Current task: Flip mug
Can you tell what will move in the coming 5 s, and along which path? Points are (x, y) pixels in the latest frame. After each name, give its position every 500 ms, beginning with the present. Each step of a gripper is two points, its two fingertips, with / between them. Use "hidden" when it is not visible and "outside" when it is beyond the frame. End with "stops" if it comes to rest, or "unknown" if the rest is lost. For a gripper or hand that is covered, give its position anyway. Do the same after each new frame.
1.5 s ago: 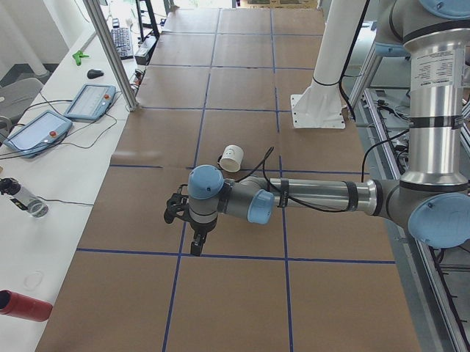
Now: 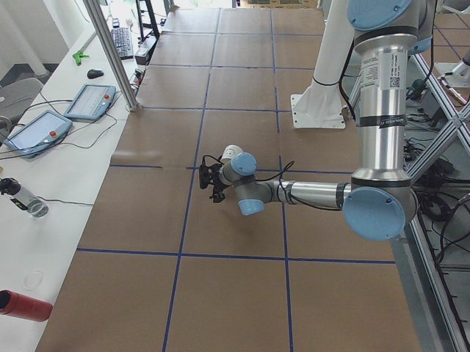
white mug with black handle: (231, 158) (231, 158) (231, 158) (233, 154) (236, 145) (239, 131) (242, 114) (244, 96) (238, 93) (239, 100) (244, 104)
black robot gripper: (216, 202)/(216, 197) (222, 189)/(222, 182) (227, 175)/(227, 168) (232, 162)/(232, 156) (235, 151)/(235, 146) (238, 132)/(238, 129) (240, 110)/(240, 107) (243, 89)/(243, 86) (239, 86)/(238, 83) (241, 92)/(240, 89) (248, 96)/(246, 93)

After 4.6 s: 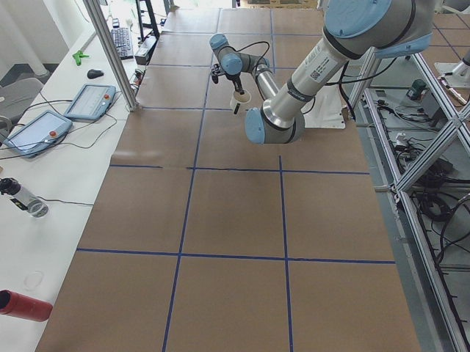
black robot gripper: (242, 94)/(241, 91) (250, 97)/(248, 94) (252, 97)/(249, 95) (234, 121)/(233, 119) (211, 148)/(213, 148) (189, 176)/(194, 177) (186, 234)/(193, 235) (189, 254)/(195, 254) (192, 260)/(198, 260) stops

